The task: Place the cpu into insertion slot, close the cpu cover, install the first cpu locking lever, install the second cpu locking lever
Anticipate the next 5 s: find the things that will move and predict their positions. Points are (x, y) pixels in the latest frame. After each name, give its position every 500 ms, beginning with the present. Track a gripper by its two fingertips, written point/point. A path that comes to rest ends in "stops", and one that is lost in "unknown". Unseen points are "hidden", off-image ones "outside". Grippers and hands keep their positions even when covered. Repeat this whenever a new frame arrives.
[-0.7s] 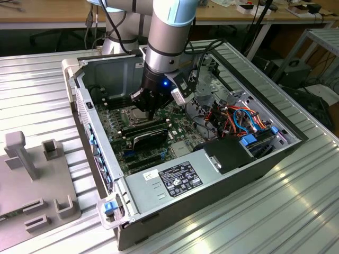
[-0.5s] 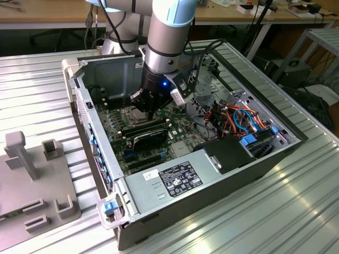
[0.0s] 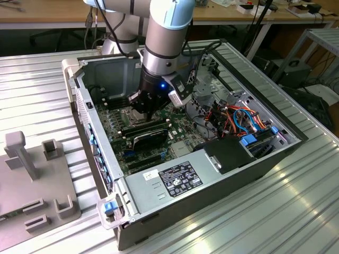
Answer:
metal cpu locking lever: (147, 117) (147, 117) (147, 117) (147, 117) (147, 117) (144, 119) (143, 120) (142, 120) stops
gripper: (148, 118)/(148, 118) (147, 119)/(147, 119) (147, 119)/(147, 119) (147, 119)/(147, 119) (146, 119)/(146, 119) (143, 120)/(143, 120) (141, 121)/(141, 121) (139, 121)/(139, 121) (138, 122)/(138, 122) (137, 122)/(137, 122) (135, 122)/(134, 123)

